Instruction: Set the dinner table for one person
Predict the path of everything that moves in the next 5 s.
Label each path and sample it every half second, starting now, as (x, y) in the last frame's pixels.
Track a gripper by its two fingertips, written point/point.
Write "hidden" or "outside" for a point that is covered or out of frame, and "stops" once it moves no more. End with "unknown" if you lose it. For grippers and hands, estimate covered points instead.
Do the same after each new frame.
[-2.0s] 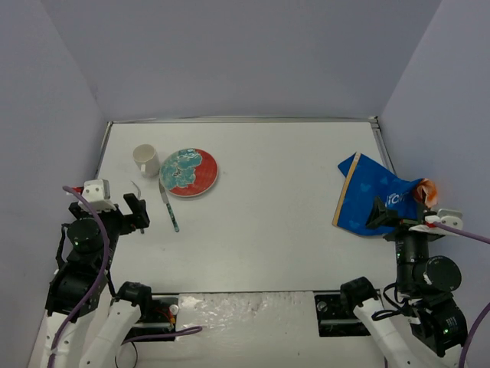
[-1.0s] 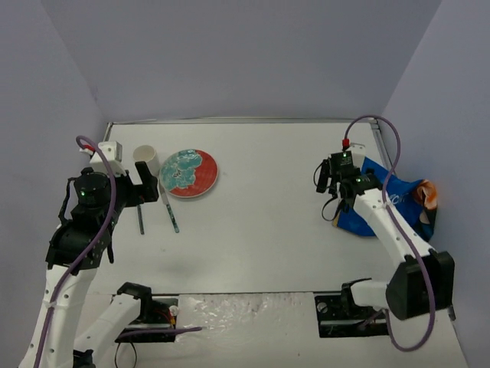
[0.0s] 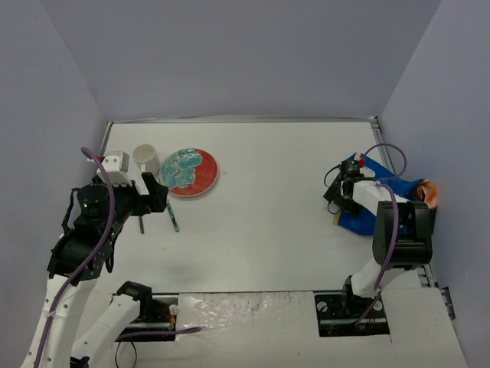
blue Mickey Mouse placemat: (383, 199) (382, 199) (345, 180) (301, 181) (282, 190) (282, 195) (282, 196) (282, 196) (282, 195) (279, 182) (276, 143)
robot's left gripper: (138, 188)/(167, 187) (140, 188)/(169, 187) (142, 183)/(171, 182) (142, 184)/(171, 182) (156, 191)/(182, 187) (212, 194)/(234, 186) (240, 201)/(258, 188) (248, 206)/(264, 193) (255, 185)/(260, 181) (262, 150)/(262, 150) (261, 69)/(261, 69)
robot's right gripper: (333, 203)/(348, 213) (342, 208)/(342, 208) (318, 136)/(318, 136) (238, 175)/(238, 175) (266, 227)/(266, 227) (289, 240)/(289, 240) (291, 238)/(291, 238) (292, 237)/(292, 237) (292, 236)/(292, 236) (298, 208)/(298, 208) (349, 119)/(349, 119)

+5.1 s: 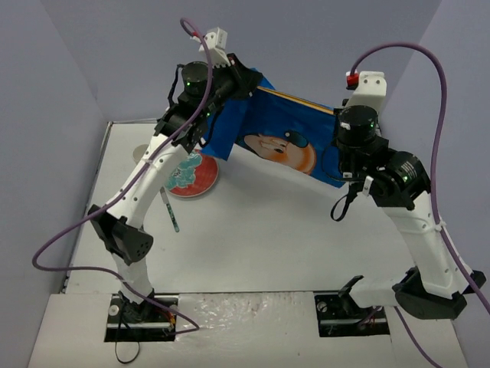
blue Mickey Mouse placemat: (275, 131) (267, 163) (253, 195) (273, 219) (295, 217) (296, 219) (296, 219) (296, 219) (295, 218) (291, 214) (288, 209)
robot's left gripper: (259, 74)/(259, 74) (231, 116)/(231, 116) (246, 117)/(246, 117) (285, 165)/(285, 165) (267, 133)/(287, 142) (244, 167)/(267, 172) (259, 186)/(279, 191) (263, 194)/(278, 196) (272, 195)/(272, 195) (267, 153)/(267, 153) (246, 132)/(254, 137)
robot's right gripper: (350, 120)/(350, 120) (330, 163)/(330, 163) (320, 181)/(320, 181) (331, 200)/(331, 200) (367, 186)/(370, 187) (338, 173)/(359, 182) (326, 205)/(346, 216) (324, 208)/(343, 219) (312, 213)/(330, 224) (309, 218)/(326, 231) (309, 213)/(326, 226)

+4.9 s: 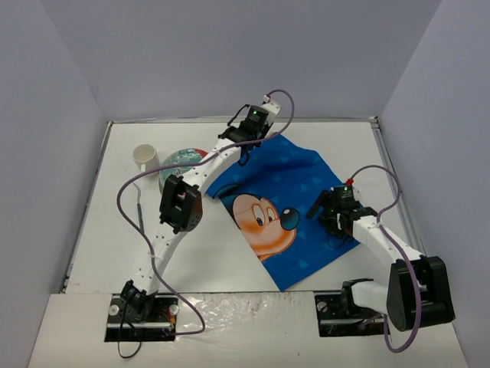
blue Mickey Mouse placemat: (289, 209) (286, 209) (292, 209) (301, 211) (301, 211) (300, 211) (299, 204) (302, 205) (307, 201) stops
robot's left gripper: (251, 133)/(256, 135) (236, 115)/(256, 124) (213, 133)/(236, 141) (231, 148)/(252, 153) (251, 156)/(270, 159) (259, 163)/(277, 166) (267, 153)/(284, 156) (260, 154)/(279, 156) (217, 122)/(240, 122) (208, 155)/(231, 154) (191, 177)/(215, 177)
robot's right gripper: (309, 217)/(326, 230) (306, 211)/(323, 223) (327, 202)/(339, 220) (360, 216)/(371, 236) (350, 194)/(368, 210) (340, 205)/(358, 220) (336, 212)/(354, 229) (345, 216)/(360, 234) (356, 198)/(371, 216) (352, 181)/(368, 196) (302, 162)/(322, 164)

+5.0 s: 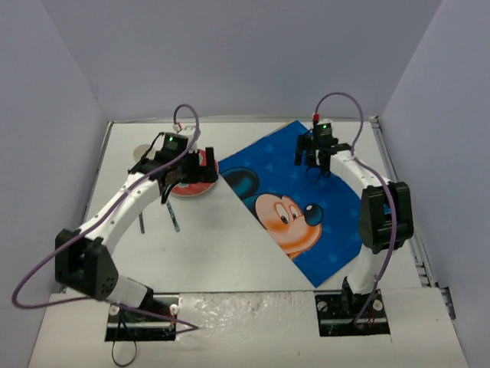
robot's left gripper: (191, 177)/(215, 177) (175, 194)/(201, 193) (171, 198)/(196, 196) (170, 198)/(196, 197) (168, 199)/(194, 197) (164, 199)/(191, 197) (174, 200)/(197, 192) (166, 202)/(189, 195) (148, 215)/(175, 210) (135, 217)/(164, 211) (136, 217)/(165, 212)
robot's right gripper: (302, 162)/(322, 164) (285, 166)/(304, 162) (280, 157)/(299, 153) (281, 147)/(299, 143) (278, 148)/(296, 145) (274, 141)/(293, 139) (282, 103)/(306, 101) (269, 158)/(286, 160) (231, 181)/(244, 185) (203, 180)/(213, 188) (200, 180)/(210, 189)

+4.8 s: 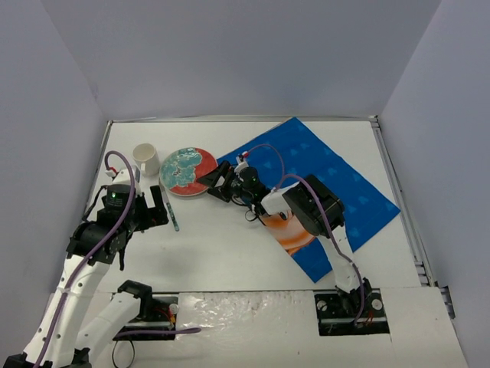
red and teal plate: (189, 173) (189, 173) (190, 173) (198, 179) (222, 179) (259, 174) (277, 179) (294, 184) (297, 181) (298, 184) (299, 184)
robot's left gripper: (135, 217)/(164, 212) (136, 216)/(165, 211) (135, 216)/(165, 211) (136, 215)/(165, 211) (143, 207)/(171, 203) (150, 199)/(178, 196) stops
robot's right gripper: (200, 181)/(210, 191) (201, 173)/(211, 184) (206, 177)/(208, 180) (212, 183)/(213, 183) (235, 185)/(235, 185) (281, 180)/(281, 181) (313, 190)/(314, 191) (313, 193)/(313, 194) (315, 191)/(315, 192) (317, 193)/(317, 194) (319, 188)/(322, 194)

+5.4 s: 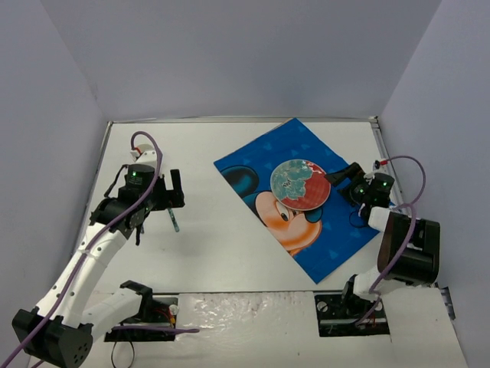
white mug: (147, 160) (147, 160) (147, 160) (147, 160) (148, 160) (175, 164) (221, 188) (236, 214) stops
robot's left gripper: (153, 197)/(181, 194) (146, 190)/(174, 184) (118, 160)/(142, 148) (126, 156)/(141, 150) (136, 159)/(139, 158) (148, 154)/(148, 154) (213, 188)/(214, 188) (221, 211)/(221, 211) (212, 212)/(230, 210) (192, 196)/(220, 193) (153, 214)/(182, 211)
robot's right gripper: (328, 177)/(339, 189) (343, 169)/(363, 184) (325, 169)/(347, 178) (322, 174)/(344, 181) (321, 179)/(344, 186) (322, 181)/(345, 188) (322, 178)/(346, 183) (314, 185)/(338, 188) (295, 192)/(319, 191) (255, 202)/(280, 195) (238, 209)/(256, 205)

